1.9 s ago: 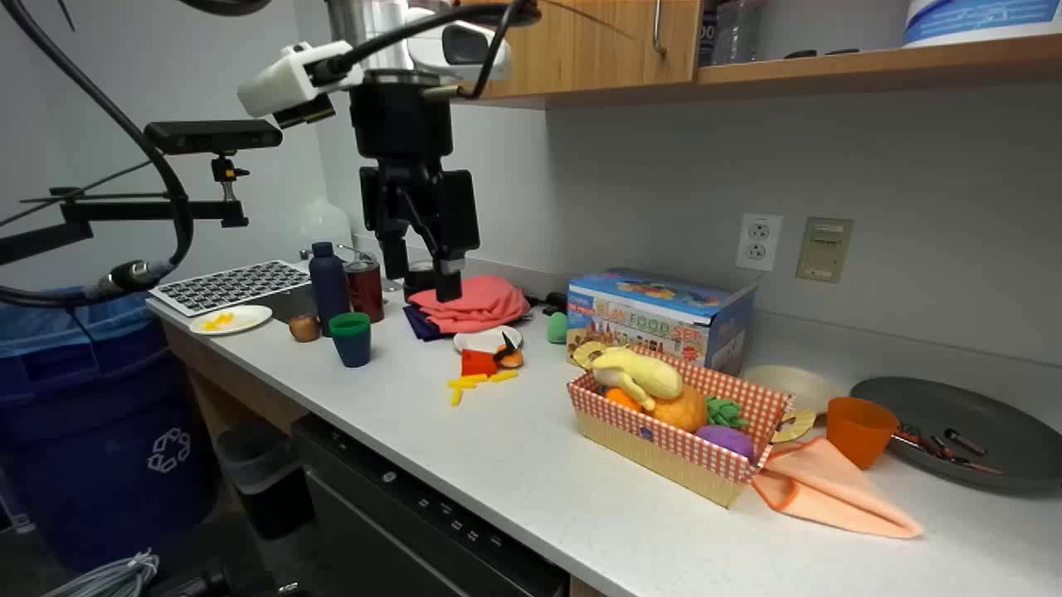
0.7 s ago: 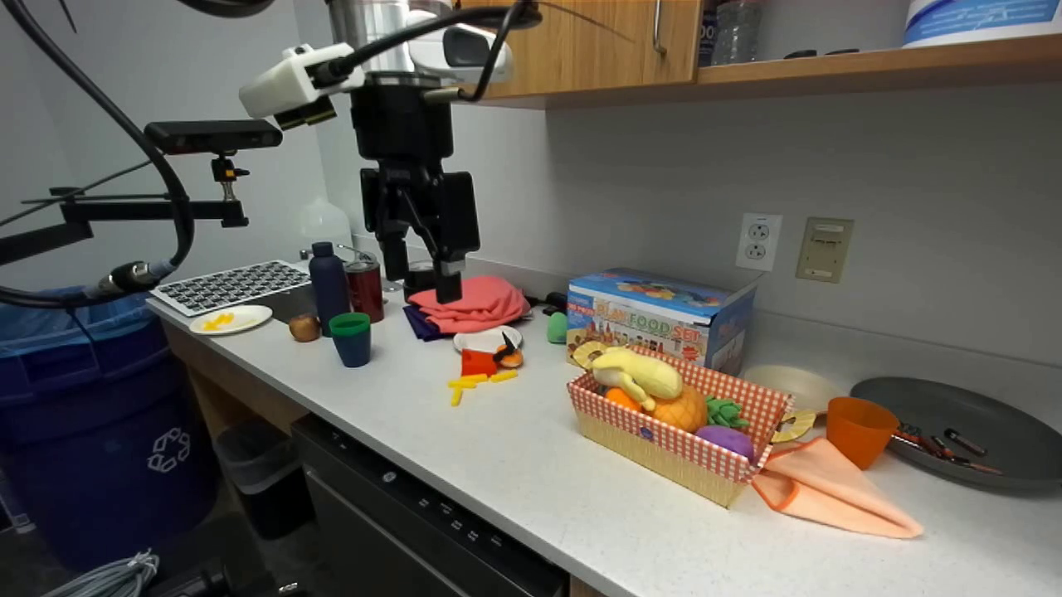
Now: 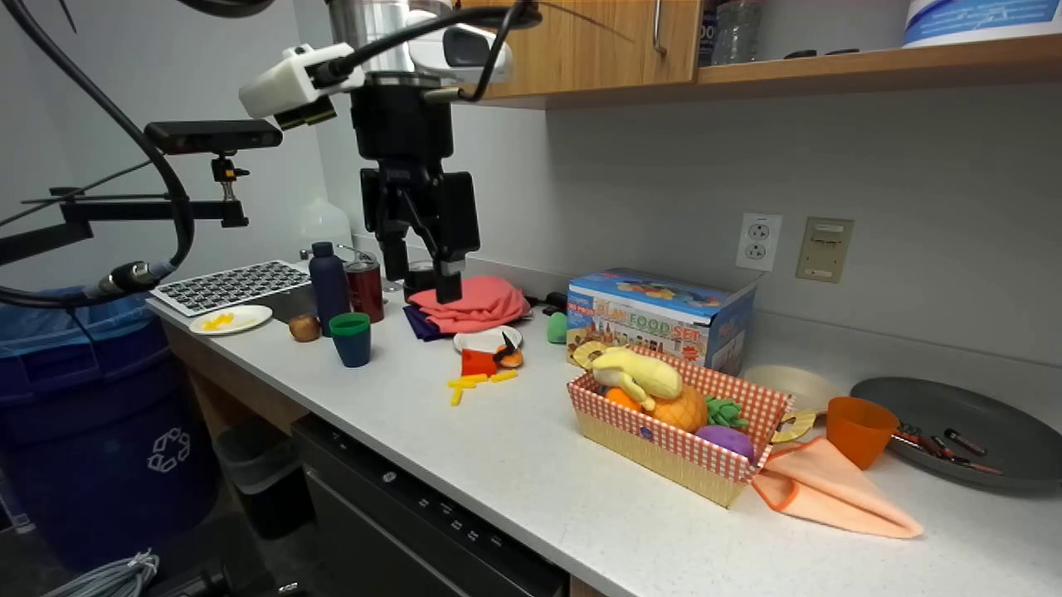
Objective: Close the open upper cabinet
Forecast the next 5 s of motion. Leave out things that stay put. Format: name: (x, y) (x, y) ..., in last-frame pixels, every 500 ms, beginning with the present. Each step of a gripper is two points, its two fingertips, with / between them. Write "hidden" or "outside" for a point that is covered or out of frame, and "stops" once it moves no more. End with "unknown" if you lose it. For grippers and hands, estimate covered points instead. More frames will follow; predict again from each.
gripper: (449, 300)/(402, 281) (452, 298)/(404, 281) (483, 251)/(430, 246) (474, 162)/(420, 175) (473, 150)/(419, 167) (474, 127)/(422, 148) (451, 29)/(404, 71) (448, 20)/(401, 64) outside outside outside

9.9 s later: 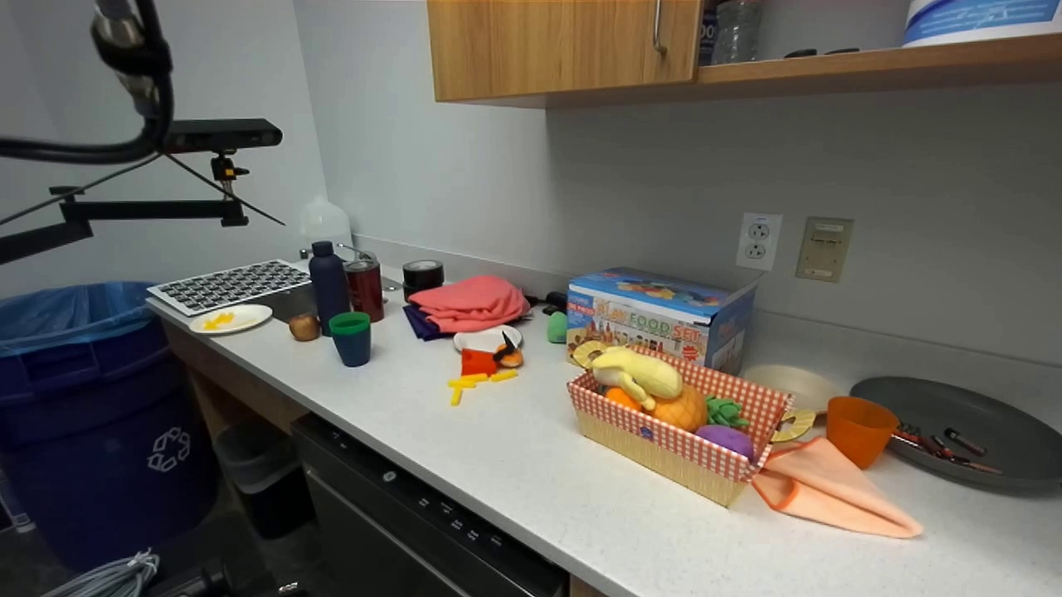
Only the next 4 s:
wooden cabinet door: hidden hidden hidden (894, 15) (866, 27) stops

